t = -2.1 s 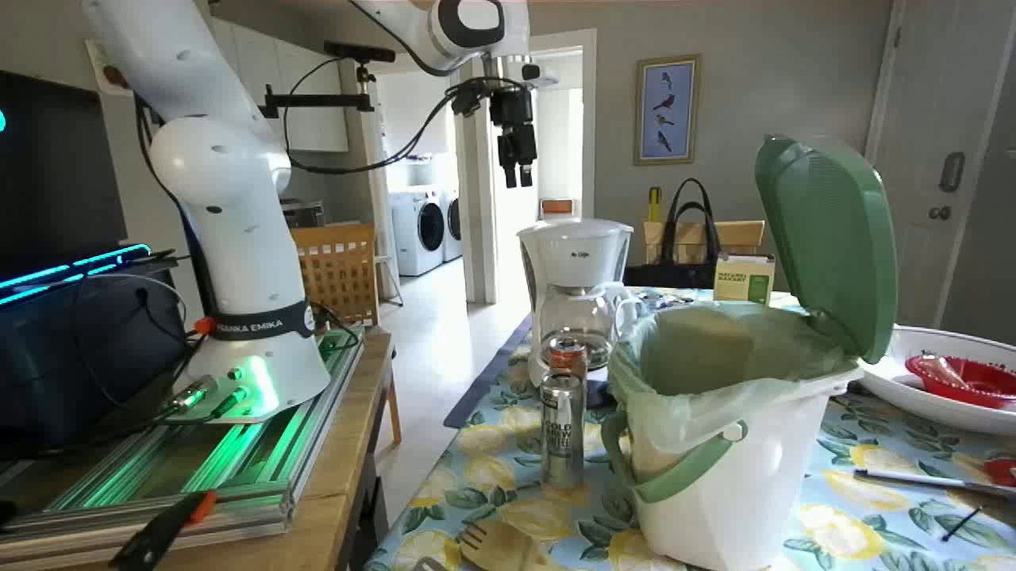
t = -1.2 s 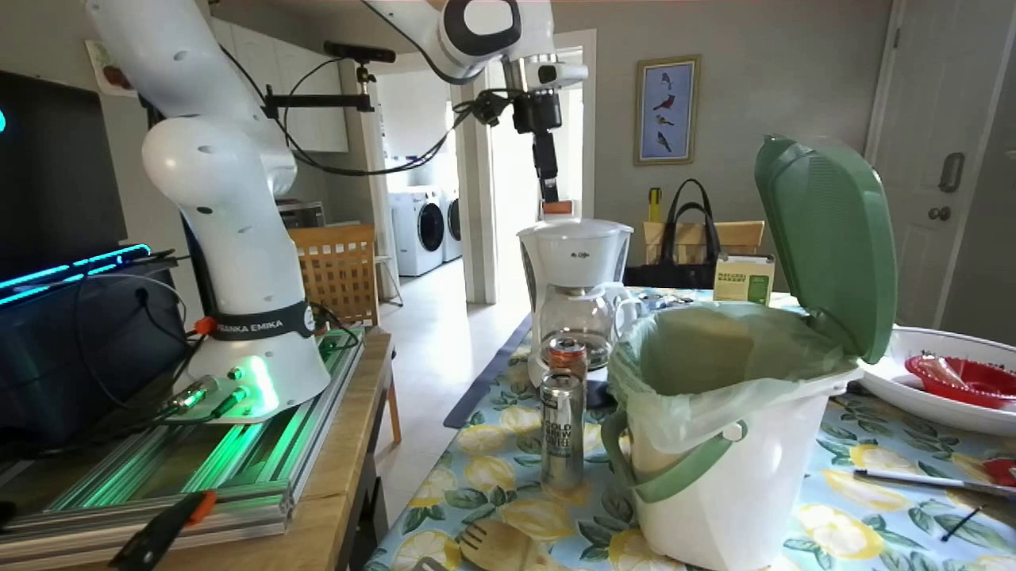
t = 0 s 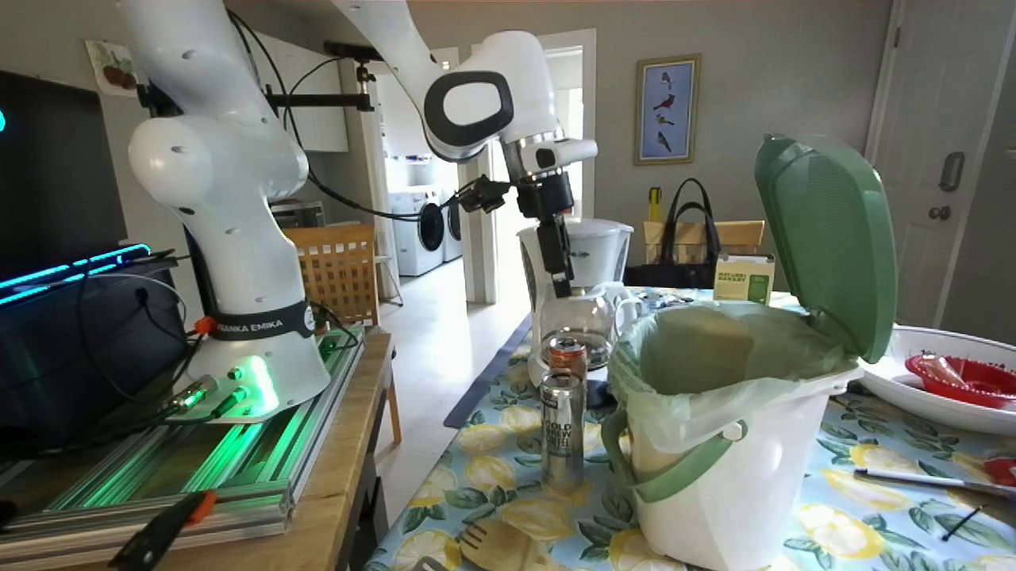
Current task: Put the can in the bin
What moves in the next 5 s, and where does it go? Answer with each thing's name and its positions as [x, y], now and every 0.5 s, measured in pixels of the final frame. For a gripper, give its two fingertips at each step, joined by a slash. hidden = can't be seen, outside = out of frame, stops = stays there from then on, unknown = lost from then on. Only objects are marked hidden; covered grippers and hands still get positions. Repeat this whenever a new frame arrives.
orange drink can: [567, 390] [567, 390] [567, 390] [569, 390] [571, 390] [580, 371] [577, 324] [601, 292] [630, 262] [659, 237] [680, 286]
gripper: [566, 295]/[569, 280] [562, 329]/[561, 311] [563, 343]/[557, 324] [574, 354]/[565, 334] [583, 356]/[576, 342] [592, 339]/[585, 328] [587, 286]/[581, 280] [595, 230]/[593, 228] [612, 170]/[617, 174] [651, 176]/[654, 176] [675, 224]/[675, 217]

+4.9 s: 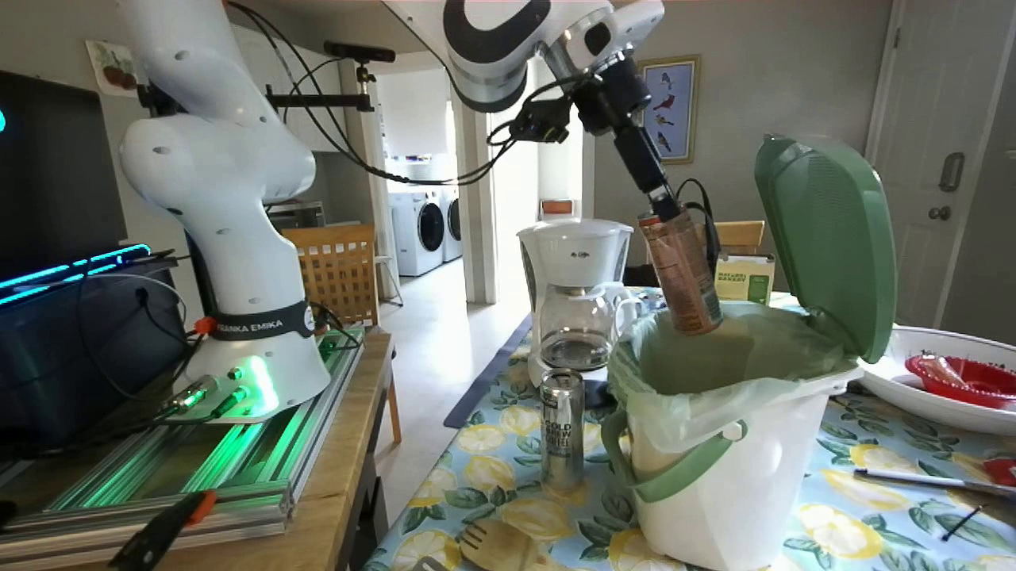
orange drink can: [681, 273] [671, 374] stops
gripper: [673, 218]/[673, 212] [683, 241]/[681, 231] [680, 230]/[678, 217] [678, 221]/[679, 208] [667, 181]/[691, 164] [671, 159]/[720, 129] [690, 141]/[754, 95] [711, 150]/[784, 90] [736, 160]/[812, 98] [722, 178]/[801, 128] [724, 195]/[810, 150]

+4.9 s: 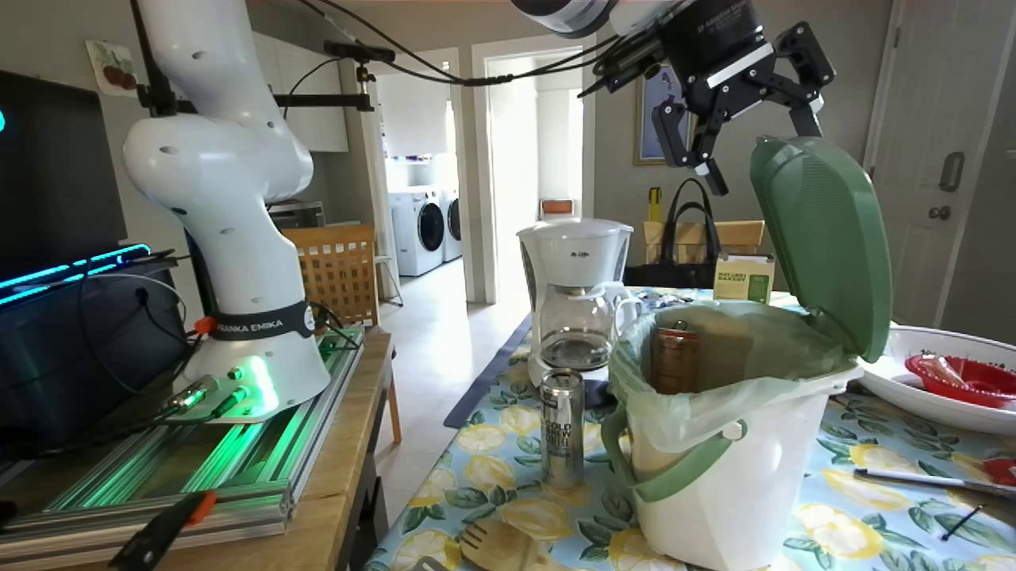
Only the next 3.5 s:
green bin lid: [822, 246] [783, 260] [753, 288] [729, 343] [724, 355] stops
gripper: [726, 193]/[811, 147] [698, 206]/[778, 172] [643, 226]/[714, 208] [604, 232]/[666, 224] [590, 226]/[640, 223] [606, 207]/[638, 207] [636, 195]/[642, 197] [643, 194]/[643, 196]

